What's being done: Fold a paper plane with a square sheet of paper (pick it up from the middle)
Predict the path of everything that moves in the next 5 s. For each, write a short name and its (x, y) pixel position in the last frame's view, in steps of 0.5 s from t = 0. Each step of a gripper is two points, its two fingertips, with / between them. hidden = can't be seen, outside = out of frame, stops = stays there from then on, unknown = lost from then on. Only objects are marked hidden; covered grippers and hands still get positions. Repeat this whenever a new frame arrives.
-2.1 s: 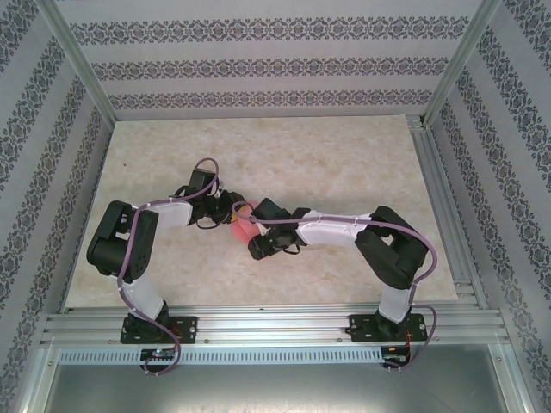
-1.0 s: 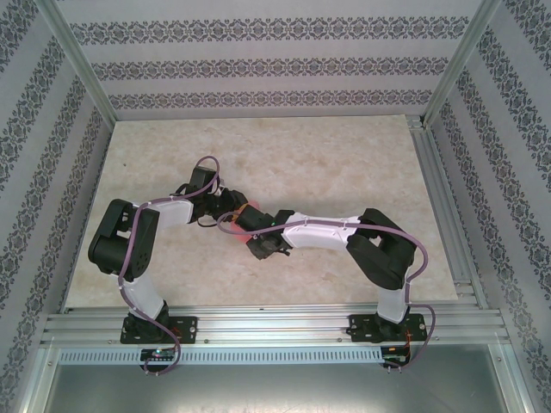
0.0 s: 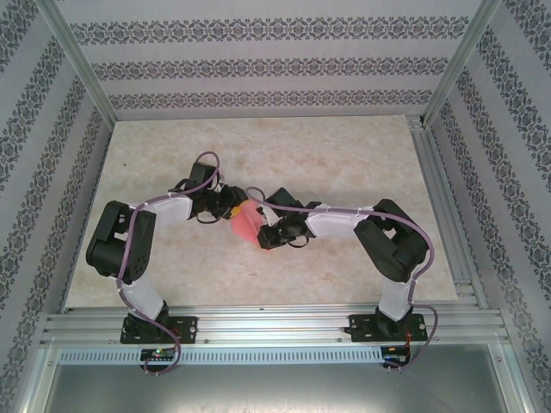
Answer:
pink folded paper: (250, 224) (246, 220) (243, 217) (238, 214) (256, 210) (250, 225) (241, 236) (241, 236) (241, 235) (264, 230) (271, 226)
robot's left gripper: (242, 209)/(248, 201) (235, 200)/(244, 192) (236, 207)/(242, 202) (234, 208)/(240, 203) (226, 203)/(230, 199) (220, 201)/(225, 197) (219, 203)/(224, 198) (218, 203)/(223, 199) (218, 204)/(223, 200) (220, 202)/(226, 198) (224, 204)/(229, 200)
robot's right gripper: (260, 245)/(261, 245) (255, 236)/(256, 236) (252, 238)/(253, 238) (249, 236)/(250, 236) (278, 221)/(278, 221) (277, 245)/(277, 245) (264, 247)/(271, 243) (263, 244)/(268, 241) (265, 244)/(265, 244) (293, 229)/(293, 229) (278, 247)/(278, 247)

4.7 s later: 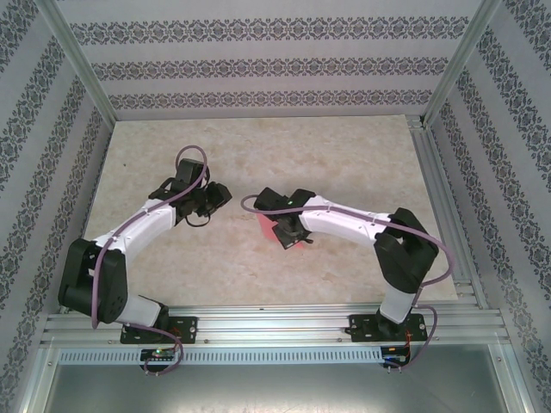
pink folded paper: (280, 226) (265, 225) (251, 224) (249, 220) (249, 219) (250, 217) (252, 215) (253, 213) stops
robot's left gripper: (223, 202)/(229, 198) (223, 204)/(229, 200) (225, 205)/(231, 201) (236, 218)/(240, 215) (244, 230)/(247, 228) (248, 230)/(250, 229) (250, 228)/(251, 227) (250, 227)/(251, 226) (249, 225)/(250, 225) (249, 225)/(250, 225) (246, 222)/(248, 221)
robot's right gripper: (295, 235)/(295, 235) (271, 248)/(271, 248) (262, 242)/(262, 242) (256, 239)/(257, 239) (256, 234)/(257, 234) (259, 233)/(259, 233) (261, 230)/(262, 231) (262, 229)/(263, 229) stops

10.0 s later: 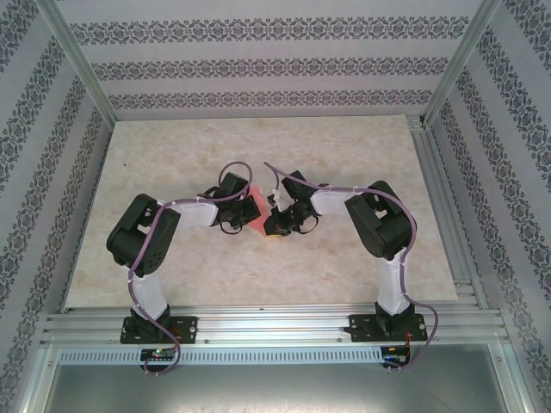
pink folded paper: (255, 210) (255, 209) (254, 199) (254, 197) stops
robot's left gripper: (256, 216)/(257, 216) (256, 215)/(258, 214) (255, 205)/(257, 203) (255, 203)/(258, 202) (255, 203)/(258, 202) (255, 203)/(258, 202) (253, 193)/(256, 191) (253, 191)/(256, 189) (250, 183)/(253, 180) (251, 176)/(255, 172) (246, 163)/(251, 158)
robot's right gripper: (265, 236)/(265, 236) (265, 235)/(265, 235) (265, 235)/(265, 235) (271, 221)/(271, 221) (261, 213)/(261, 213) stops

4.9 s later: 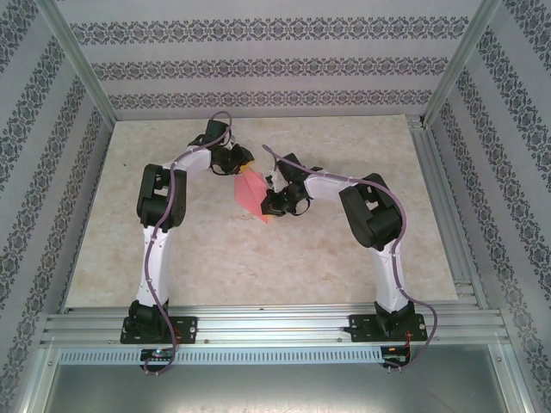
robot's left gripper: (247, 166)/(251, 162) (237, 150)/(244, 144) (231, 197)/(238, 190) (240, 198)/(245, 193) (246, 204)/(251, 199) (238, 208)/(246, 200) (248, 225)/(257, 216) (255, 221)/(261, 215) (260, 216)/(263, 212) stops
robot's right gripper: (262, 216)/(262, 216) (267, 198)/(276, 200) (265, 207)/(273, 209) (261, 209)/(266, 210) (258, 206)/(262, 207) (258, 207)/(258, 207) (257, 201)/(257, 201) stops

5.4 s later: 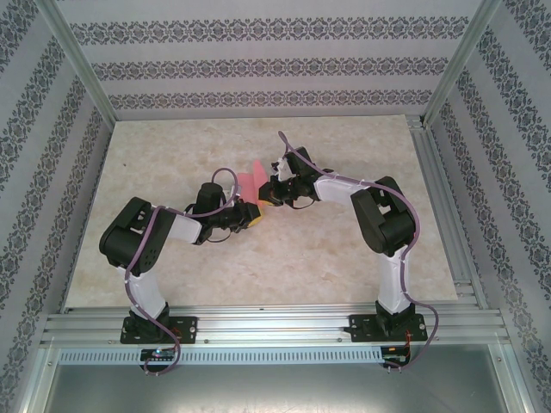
pink folded paper: (252, 190) (254, 184) (257, 179) (280, 202) (305, 230) (309, 239) (309, 240) (309, 239) (307, 234) (299, 224) (293, 214)
robot's left gripper: (262, 216)/(264, 214) (258, 216)/(259, 215) (243, 200)/(243, 200) (252, 232)/(252, 232) (274, 256)/(278, 265) (273, 243)/(289, 257) (278, 244)/(298, 254) (292, 244)/(302, 249) (295, 239)/(296, 240) (287, 228)/(288, 227) (285, 226)/(285, 226)
robot's right gripper: (257, 199)/(258, 200) (268, 194)/(274, 197) (319, 187)/(328, 191) (345, 195)/(354, 200) (351, 197)/(360, 203) (338, 212)/(349, 218) (326, 233)/(338, 239) (327, 228)/(340, 235) (327, 228)/(340, 235) (316, 224)/(328, 231) (299, 217)/(310, 225)

